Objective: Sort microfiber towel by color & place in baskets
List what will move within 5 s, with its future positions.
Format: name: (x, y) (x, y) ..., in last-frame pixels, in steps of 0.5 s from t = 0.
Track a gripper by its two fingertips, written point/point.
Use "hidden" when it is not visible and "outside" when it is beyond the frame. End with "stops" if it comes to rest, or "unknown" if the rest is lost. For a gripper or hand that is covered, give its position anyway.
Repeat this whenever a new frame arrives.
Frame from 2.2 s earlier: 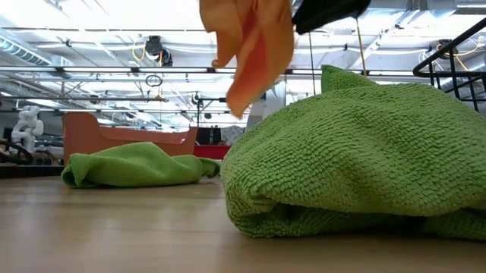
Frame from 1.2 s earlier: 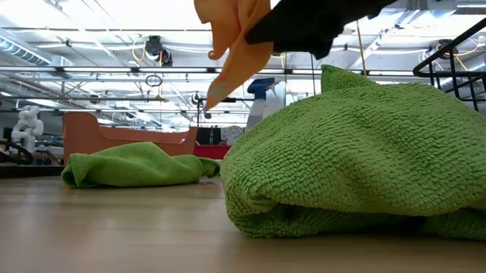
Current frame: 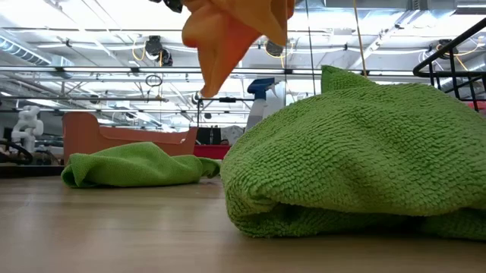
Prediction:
orange microfiber towel: (234, 24) (222, 32) (227, 27) (248, 24) (279, 26) hidden hidden hidden hidden hidden hidden
robot's left gripper: outside outside outside outside outside outside outside outside outside (207, 3)/outside (207, 4)/outside
robot's right gripper: outside outside outside outside (300, 27)/(300, 27) (338, 95)/(338, 95) (340, 142)/(340, 142) (346, 152)/(349, 152) (354, 138)/(364, 137) (360, 139)/(362, 138) (368, 158)/(369, 158)

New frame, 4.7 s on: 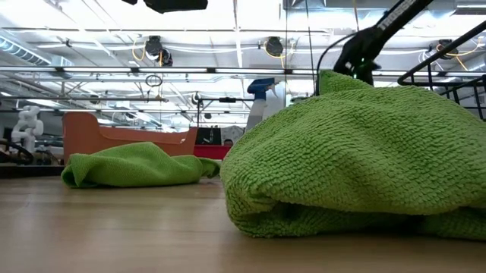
green microfiber towel 1: (138, 166) (138, 166) (138, 166) (138, 166) (138, 166) (138, 166) (138, 166) (138, 166) (139, 164) (144, 155) (148, 146)
robot's left gripper: (207, 3)/outside (207, 4)/outside (207, 3)/outside (203, 15)/(190, 7) (202, 16)/(190, 8) (202, 16)/(189, 5) (202, 17)/(189, 5) (209, 40)/(198, 30) (169, 93)/(173, 93) (161, 143)/(175, 148) (163, 190)/(169, 195)
robot's right gripper: (369, 158)/(370, 157) (365, 142)/(369, 142) (366, 140)/(369, 138) (376, 137)/(380, 135) (393, 87)/(399, 91) (434, 112)/(431, 114) (448, 92)/(442, 98) (433, 83)/(428, 88) (393, 77)/(389, 81) (376, 77)/(370, 78) (356, 72)/(351, 73)

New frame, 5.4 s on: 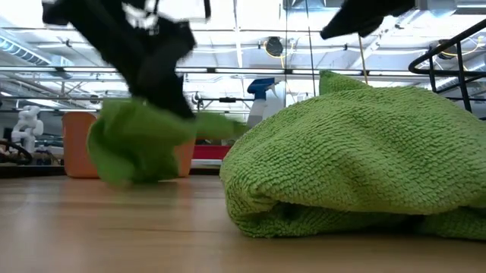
green microfiber towel 1: (152, 138) (179, 86) (190, 63) (191, 58) (197, 52) (224, 38) (240, 26) (254, 29) (256, 28) (246, 26) (220, 23)
robot's left gripper: (197, 127)/(198, 127) (220, 41)/(221, 40) (233, 5)/(234, 2) outside outside outside outside (253, 12)/outside (283, 15)/outside (271, 10)/(270, 8) (246, 4)/(246, 3)
robot's right gripper: (324, 31)/(321, 36) (249, 2)/(254, 8) (194, 29)/(220, 33) (184, 26)/(202, 29) (199, 28)/(201, 28) (226, 4)/(227, 4) outside outside outside outside (267, 14)/(271, 29)

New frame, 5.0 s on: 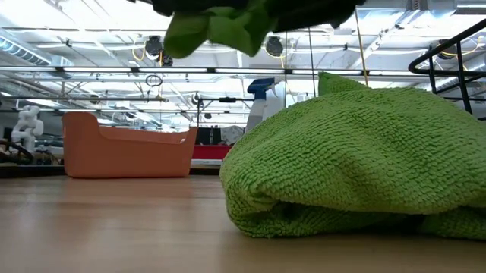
green microfiber towel 1: (220, 23) (175, 53) (134, 96) (120, 117) (114, 130) (114, 134) stops
robot's left gripper: (246, 4)/(246, 3) (189, 45)/(190, 46) (138, 104)/(139, 105) (120, 125)/(126, 131) (112, 126)/(124, 135) (118, 108)/(131, 116) (156, 74)/(168, 74) (180, 71)/(188, 74) (198, 63)/(208, 68) (208, 85)/(209, 90) (208, 85)/(206, 91)
robot's right gripper: (267, 14)/(271, 29) (272, 24)/(275, 37) (270, 26)/(274, 38) (271, 29)/(274, 41) (270, 29)/(274, 41) (270, 28)/(273, 40) outside/(268, 1) (292, 12)/(281, 47) (296, 15)/(282, 55) (310, 21)/(290, 69) (335, 47)/(313, 95)

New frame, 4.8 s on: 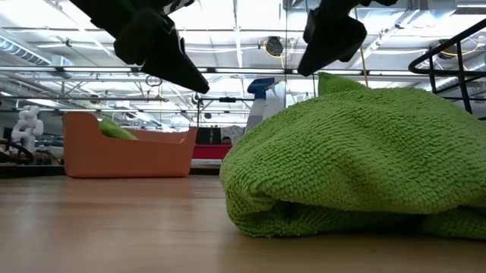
green microfiber towel 2: (361, 161) (360, 171) (356, 184) (325, 128) (286, 41) (252, 11) (245, 20) (231, 25) (224, 19) (226, 22) (222, 37)
robot's left gripper: (207, 85)/(207, 91) (208, 85)/(205, 91) (205, 89)/(201, 95) (192, 94)/(187, 99) (178, 37)/(176, 30) outside outside outside outside/(213, 7) (210, 1)/(211, 3) (205, 18)/(206, 19)
robot's right gripper: (317, 25)/(299, 75) (348, 123)/(320, 153) (341, 229)/(323, 228) (287, 112)/(285, 116) outside outside outside (215, 10)/(216, 12) outside outside outside/(220, 18)

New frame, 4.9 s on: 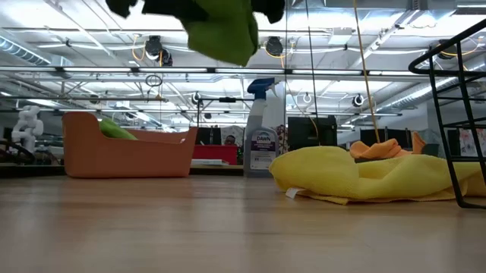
green microfiber towel 2: (222, 27) (223, 77) (200, 111) (168, 102) (158, 116) (159, 135) (161, 146) stops
robot's left gripper: (205, 11)/(205, 12) (211, 57)/(211, 58) (190, 92)/(190, 93) (154, 75)/(155, 76) (149, 102)/(150, 104) (145, 114)/(151, 120) (139, 118)/(145, 125) (131, 121)/(136, 127) (137, 118)/(141, 123) (148, 113)/(151, 114) (149, 110)/(150, 110)
robot's right gripper: outside/(214, 1) (239, 57)/(244, 62) (256, 86)/(264, 85) (254, 79)/(263, 81) (254, 75)/(263, 79) (256, 75)/(264, 80) (265, 85)/(268, 85) (271, 102)/(275, 100) (291, 114)/(300, 116) (305, 119)/(321, 125) (347, 172)/(366, 168)

